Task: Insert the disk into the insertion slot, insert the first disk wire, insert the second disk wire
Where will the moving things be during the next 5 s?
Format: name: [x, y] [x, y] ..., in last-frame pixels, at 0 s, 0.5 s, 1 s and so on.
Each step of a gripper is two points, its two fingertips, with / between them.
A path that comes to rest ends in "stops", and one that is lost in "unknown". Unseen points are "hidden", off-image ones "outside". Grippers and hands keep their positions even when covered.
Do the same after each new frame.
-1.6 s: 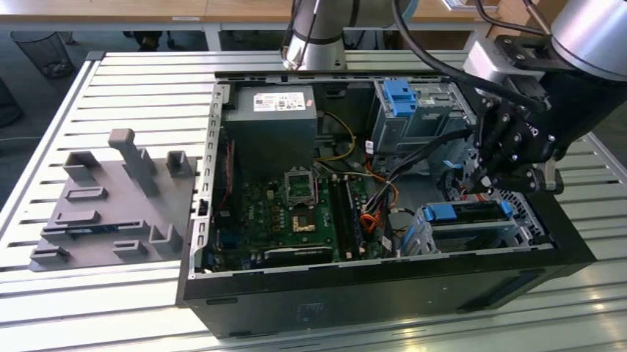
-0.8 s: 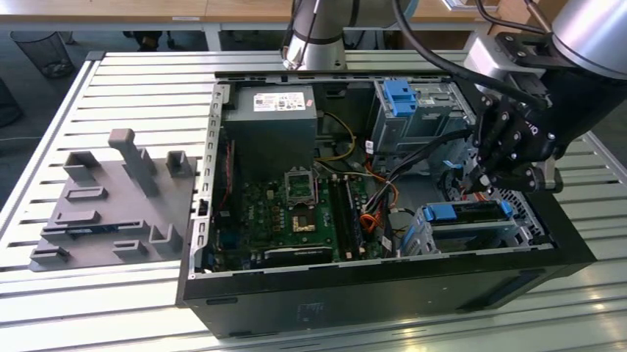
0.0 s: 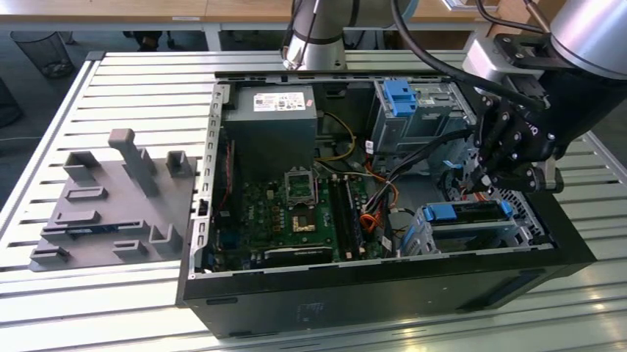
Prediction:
gripper: [475, 187]/[475, 188] [473, 187]/[473, 187] [471, 186]/[471, 186] [468, 183]/[468, 183] [464, 178]/[464, 179] [464, 178]/[464, 179] [463, 177]/[463, 177] stops

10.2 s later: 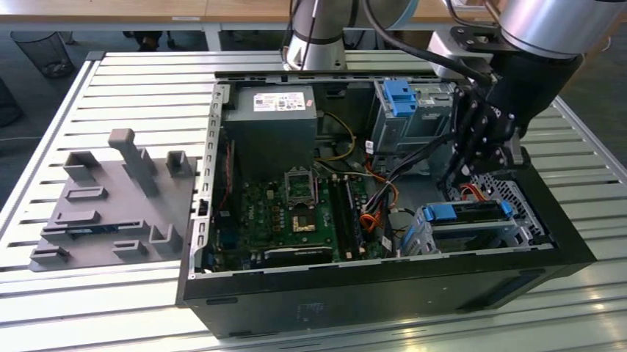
gripper: [454, 173]/[458, 181] [455, 175]/[458, 183] [456, 178]/[458, 180] [453, 172]/[455, 175] [454, 175]/[456, 178] [456, 180]/[458, 183] [458, 184]/[460, 187] [461, 190]/[462, 193] stops

